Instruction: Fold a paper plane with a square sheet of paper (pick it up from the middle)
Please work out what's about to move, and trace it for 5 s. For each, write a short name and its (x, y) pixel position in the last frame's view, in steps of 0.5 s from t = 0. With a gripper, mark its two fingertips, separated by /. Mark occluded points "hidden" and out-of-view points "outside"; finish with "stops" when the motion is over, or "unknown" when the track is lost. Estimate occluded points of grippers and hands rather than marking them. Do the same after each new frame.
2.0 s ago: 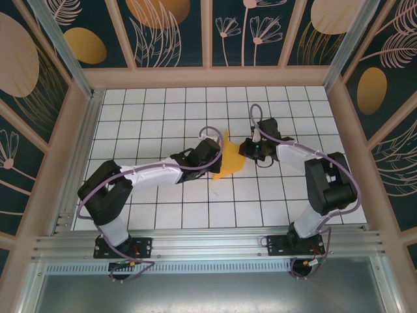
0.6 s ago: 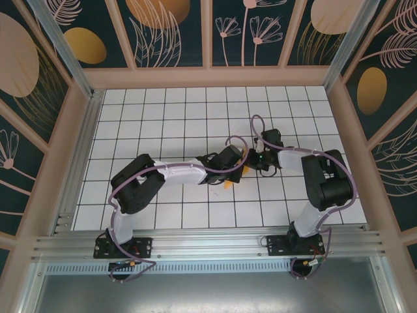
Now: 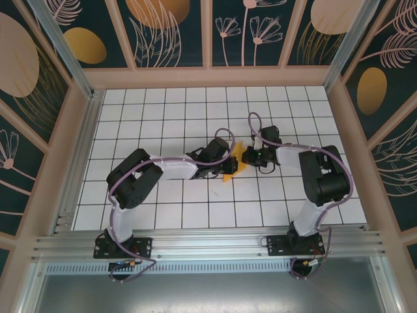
orange paper: (236, 161) (234, 159) (234, 158) (236, 157) (237, 156) (238, 155) (238, 155) (236, 154) (234, 152) (236, 151) (238, 150)
robot's left gripper: (236, 166)/(237, 166) (233, 162)/(234, 162) (233, 162)/(233, 162) (233, 161)/(234, 161) (234, 161)/(234, 161) (235, 160)/(235, 159) (236, 161)/(236, 160) (234, 161)/(237, 161) (232, 158)/(238, 156) (233, 155)/(235, 155) (234, 155)/(235, 155)
robot's right gripper: (243, 160)/(243, 160) (240, 156)/(241, 156) (239, 154)/(242, 155) (236, 168)/(241, 169) (236, 169)/(242, 170) (235, 176)/(239, 177) (235, 173)/(239, 173) (237, 173)/(237, 173) (236, 170)/(236, 170) stops

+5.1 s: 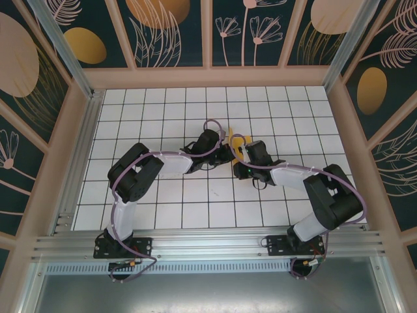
robot's right gripper: (236, 170)/(239, 169) (237, 171)/(242, 170) (240, 169)/(241, 169) (239, 170)/(242, 170) (238, 171)/(241, 171) (239, 171)/(240, 171) (240, 171)/(241, 171) (238, 164)/(242, 163) (242, 161)/(243, 161) (239, 161)/(239, 161) (238, 162)/(238, 162)

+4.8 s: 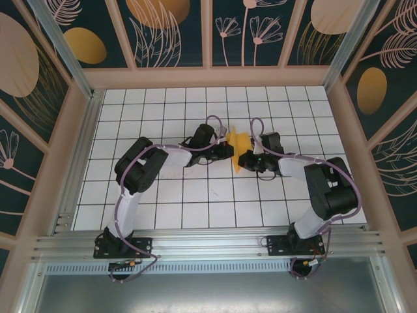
orange paper: (239, 147) (238, 146) (234, 147) (233, 147) (231, 146) (228, 145) stops
robot's left gripper: (234, 153)/(235, 152) (233, 152)/(233, 152) (231, 152)/(231, 152) (230, 152)/(230, 152) (229, 151)/(229, 151) (227, 151)/(227, 151) stops
robot's right gripper: (238, 163)/(239, 163) (238, 161)/(238, 161) (237, 162)/(238, 162) (236, 156)/(237, 157) (236, 156)/(237, 156) (236, 155)/(237, 155) (235, 155)/(236, 155) (235, 154)/(236, 155) stops

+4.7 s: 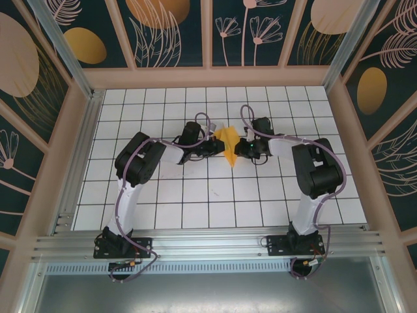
robot's left gripper: (227, 148)/(227, 148) (227, 149)/(227, 149) (226, 149)/(227, 149) (226, 150)/(226, 150) (223, 151)/(224, 151) (224, 152)/(224, 152) (223, 153)/(223, 153) (221, 152)/(223, 151) (218, 151)/(219, 151) stops
robot's right gripper: (235, 152)/(237, 153) (232, 156)/(233, 157) (230, 158)/(231, 158) (229, 159)/(230, 159) (230, 158)/(231, 159) (227, 158)/(228, 159) (225, 162)/(225, 162) (224, 162)/(225, 163) (223, 163)/(224, 163) (224, 158)/(225, 158) (223, 162)/(223, 163)

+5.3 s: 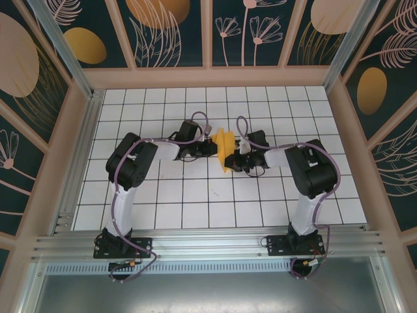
robot's right gripper: (223, 166)/(224, 166) (223, 166)/(224, 166) (222, 169)/(222, 169) (223, 152)/(224, 153) (223, 159)/(224, 159) (222, 147)/(222, 147) (223, 151)/(224, 151) (223, 145)/(223, 146) (223, 142)/(224, 143) (222, 141)/(223, 141) (222, 138)/(223, 139)

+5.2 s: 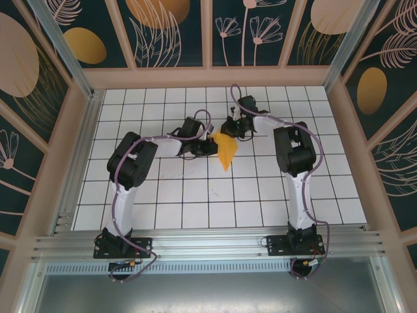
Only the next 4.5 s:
robot's right gripper: (221, 133)/(222, 133) (221, 132)/(222, 133) (220, 129)/(221, 129) (227, 132)/(228, 132) (225, 160)/(225, 160) (226, 161)/(227, 161) (223, 159)/(224, 160) (223, 165)/(224, 165) (221, 168)/(222, 169) (221, 169)/(222, 170)

